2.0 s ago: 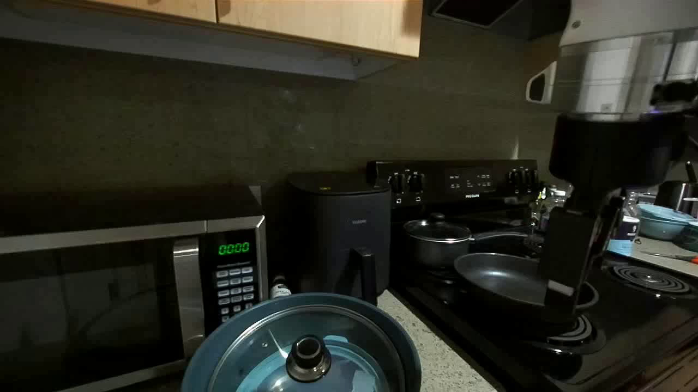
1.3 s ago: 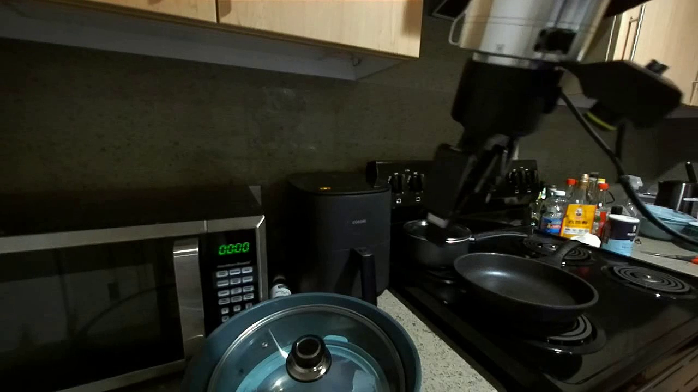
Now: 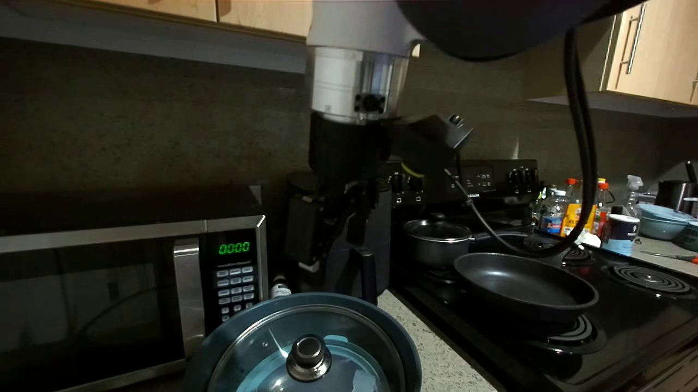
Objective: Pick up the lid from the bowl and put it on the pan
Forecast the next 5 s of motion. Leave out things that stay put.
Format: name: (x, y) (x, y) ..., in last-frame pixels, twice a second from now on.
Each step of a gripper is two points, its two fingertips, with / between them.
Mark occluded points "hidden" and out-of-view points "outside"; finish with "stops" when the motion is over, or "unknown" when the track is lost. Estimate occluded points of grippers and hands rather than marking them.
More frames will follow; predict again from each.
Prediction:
glass lid with knob: (306, 368) (306, 368) (306, 368) (305, 369) (299, 371) (299, 371) (299, 372) (299, 372) (295, 372) (293, 369) (310, 337)
black robot gripper: (306, 285)/(349, 267) (304, 303)/(345, 277) (293, 352)/(336, 313) (283, 386)/(324, 343) (279, 376)/(315, 341) (274, 376)/(320, 332) (279, 378)/(321, 340) (285, 381)/(322, 349) (287, 372)/(318, 351) (287, 366)/(315, 349) (306, 313)/(333, 298)

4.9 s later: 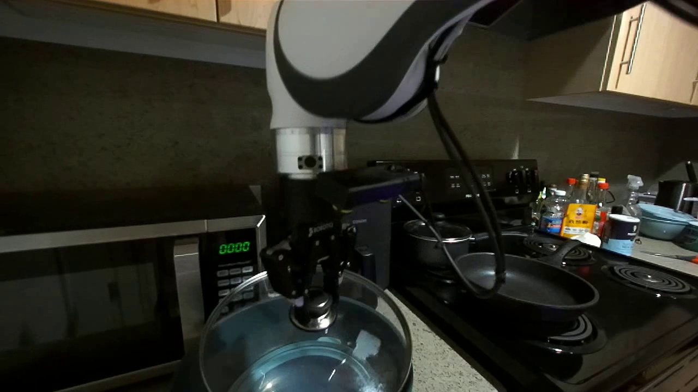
glass lid with knob: (306, 340) (332, 317) (414, 339) (472, 359) (501, 346) (543, 311) (566, 288) (561, 274) (555, 260) (547, 255) (538, 263)
black robot gripper: (303, 317)/(329, 302) (326, 286)/(355, 273) (400, 315)/(432, 305) (455, 342)/(492, 337) (481, 322)/(521, 323) (520, 276)/(559, 287) (544, 255)/(580, 268) (539, 248)/(571, 259) (535, 241)/(563, 250) (529, 238)/(555, 244) (523, 244)/(548, 251)

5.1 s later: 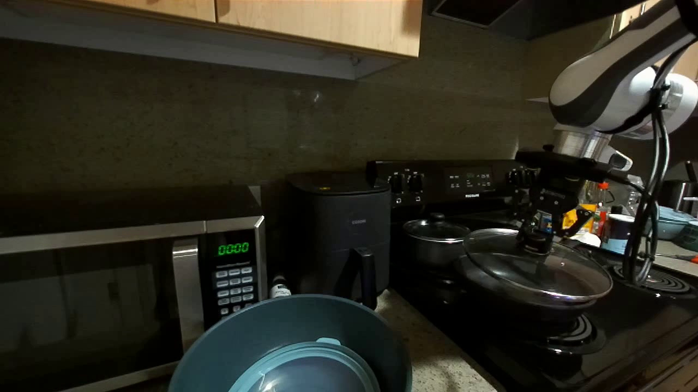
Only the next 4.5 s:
glass lid with knob: (537, 265) (540, 286) (546, 268) (540, 270) (533, 272) (527, 275) stops
black robot gripper: (522, 245)/(548, 252) (523, 266)/(549, 272) (529, 249)/(555, 256) (522, 251)/(548, 257) (516, 253)/(541, 259) (509, 255)/(535, 261) (511, 259)/(538, 265) (508, 255)/(535, 261) (504, 254)/(545, 263) (499, 234)/(549, 246)

